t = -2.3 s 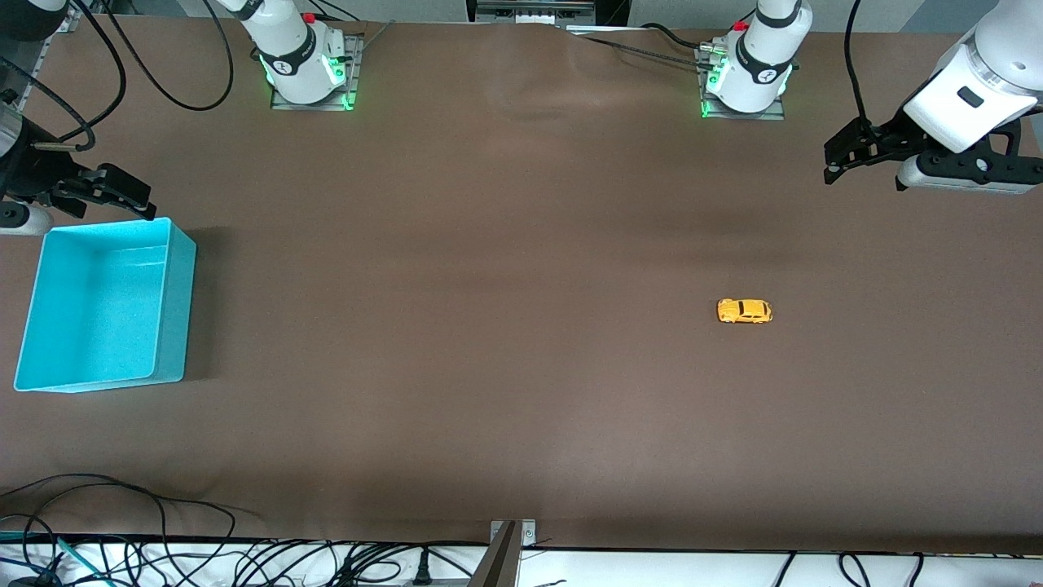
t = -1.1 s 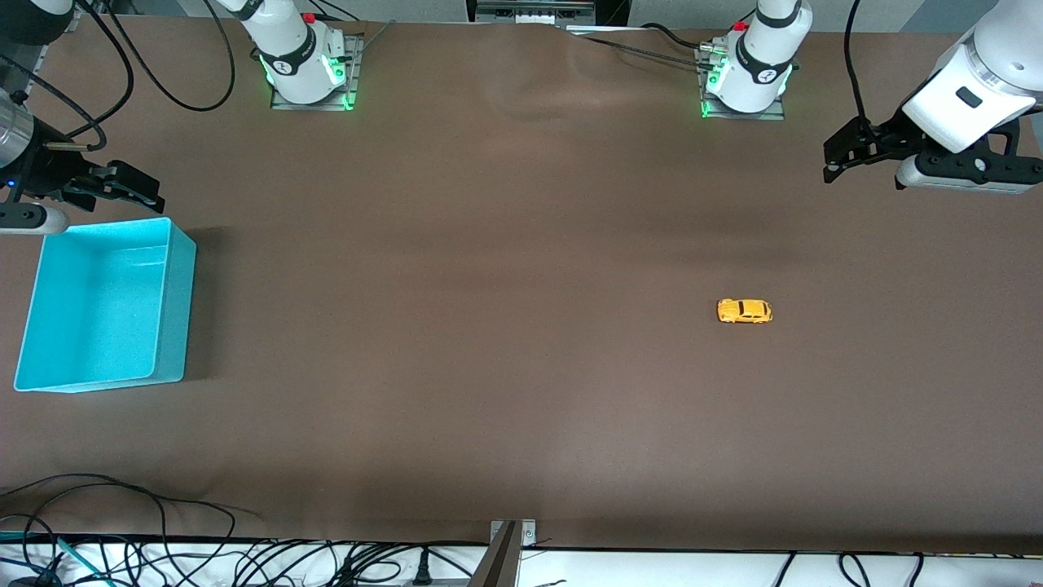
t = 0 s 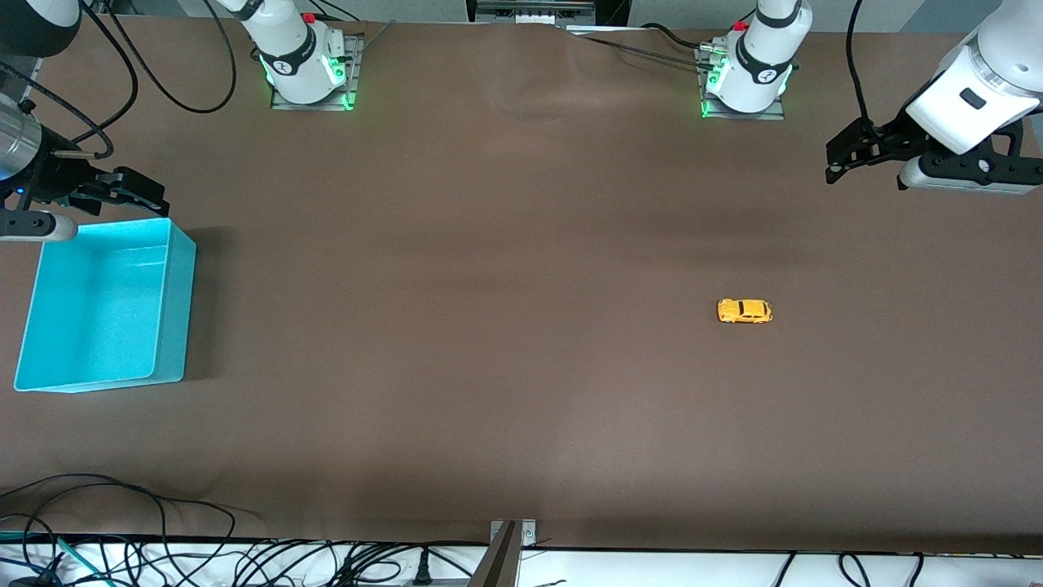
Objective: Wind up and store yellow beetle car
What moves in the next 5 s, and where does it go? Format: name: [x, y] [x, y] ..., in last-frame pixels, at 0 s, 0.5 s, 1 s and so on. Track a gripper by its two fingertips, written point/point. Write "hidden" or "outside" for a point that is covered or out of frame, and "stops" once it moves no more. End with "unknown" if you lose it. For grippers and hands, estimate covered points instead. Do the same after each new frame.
robot's left gripper: [831, 177]/[896, 182] [831, 177]/[896, 182] [831, 176]/[896, 181] [829, 174]/[893, 180] [799, 204]/[857, 217] [805, 209]/[854, 242] [776, 252]/[806, 294] [760, 280]/[775, 324] [761, 289]/[767, 332] [753, 289]/[757, 330] [748, 299]/[749, 321]

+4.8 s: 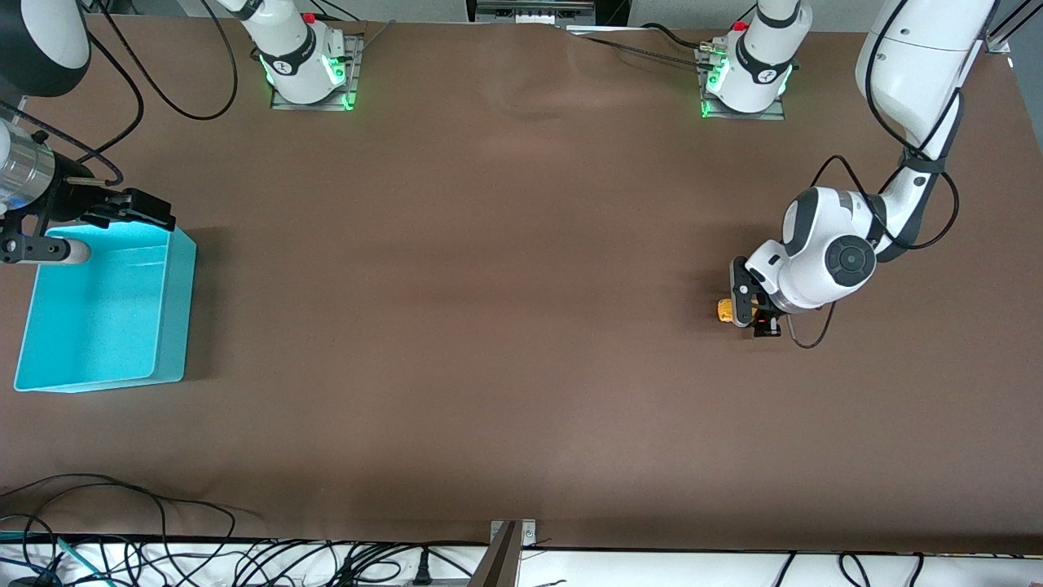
yellow beetle toy car: [745, 311] [743, 309] [760, 309] [809, 312] [837, 314] [846, 316] [795, 314] [646, 310] [445, 309] [245, 308] [230, 308]
robot's left gripper: [750, 293]/[752, 326] [747, 299]/[748, 319] [758, 299]/[759, 319] [821, 303]/[822, 323] [845, 305]/[846, 325] [852, 307]/[853, 327] [861, 292]/[862, 331] [871, 273]/[874, 319] [873, 245]/[886, 293] [867, 234]/[890, 280] [847, 223]/[884, 266]
robot's right gripper: [110, 221]/[170, 224] [112, 222]/[171, 224] [112, 222]/[171, 224] [110, 222]/[170, 224] [104, 222]/[164, 224] [94, 222]/[154, 223] [91, 222]/[151, 223] [89, 226]/[150, 227] [100, 232]/[159, 232] [112, 234]/[172, 231] [130, 247]/[186, 225]

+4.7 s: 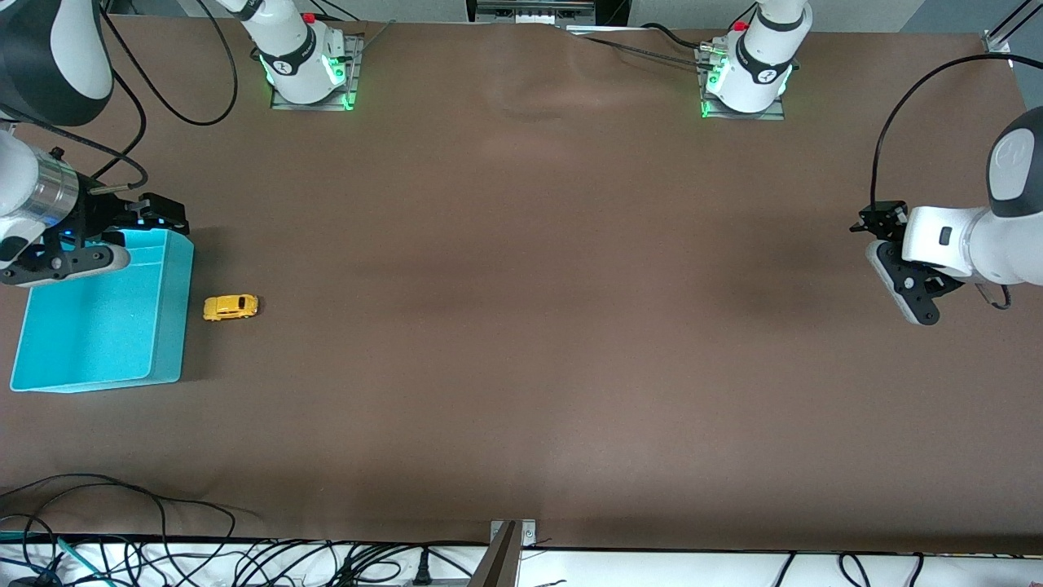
robot's left gripper: [858, 228]/[887, 273] [835, 217]/[878, 257] [823, 222]/[881, 254] [829, 217]/[889, 237] [827, 200]/[889, 214] [825, 199]/[888, 211] [840, 191]/[904, 202] stops
robot's right gripper: [124, 239]/[183, 228] [131, 257]/[183, 226] [152, 276]/[190, 234] [157, 290]/[187, 247] [179, 294]/[202, 252] [195, 301]/[212, 260] [203, 309]/[217, 268] [212, 321]/[224, 281] [218, 322]/[228, 286] [225, 319]/[230, 300] [222, 327]/[226, 307]

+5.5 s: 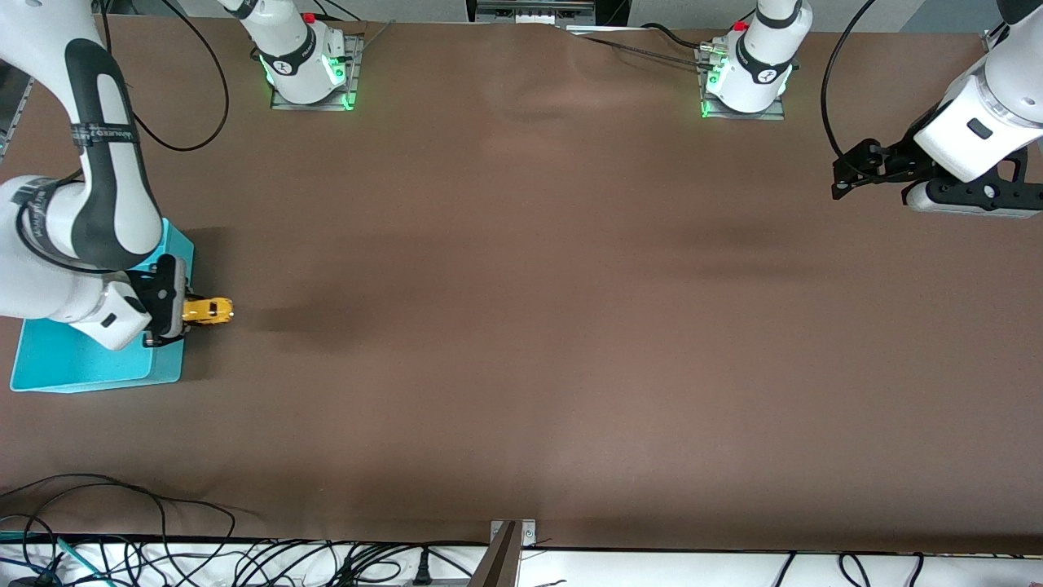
yellow beetle toy car: [205, 311] [148, 294] [113, 289] [116, 296] [123, 301] stops
robot's right gripper: [195, 321]/[196, 299] [140, 307]/[140, 284] [101, 294]/[98, 272] [112, 309]/[109, 289] [117, 309]/[114, 289] [120, 311]/[117, 291] [124, 310]/[122, 291] [126, 319]/[120, 286] [108, 325]/[104, 283] [66, 306]/[76, 257] [74, 291]/[101, 244]

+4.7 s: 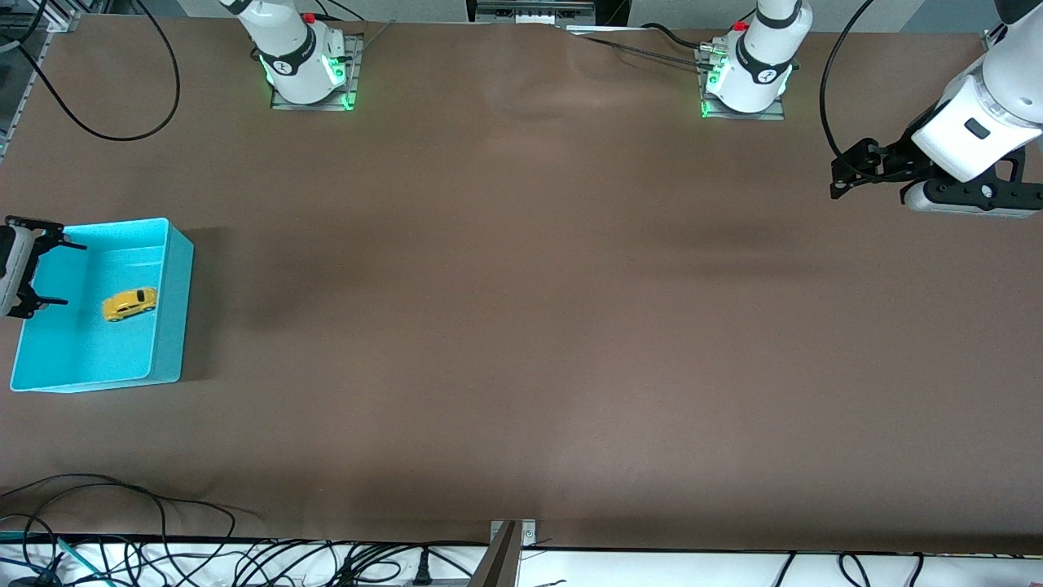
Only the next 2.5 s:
robot's right gripper: [66, 297]/[83, 248] [84, 289]/[116, 244] [95, 282]/[137, 246] [100, 255]/[152, 233] [107, 212]/[167, 210] [81, 190]/[143, 199]

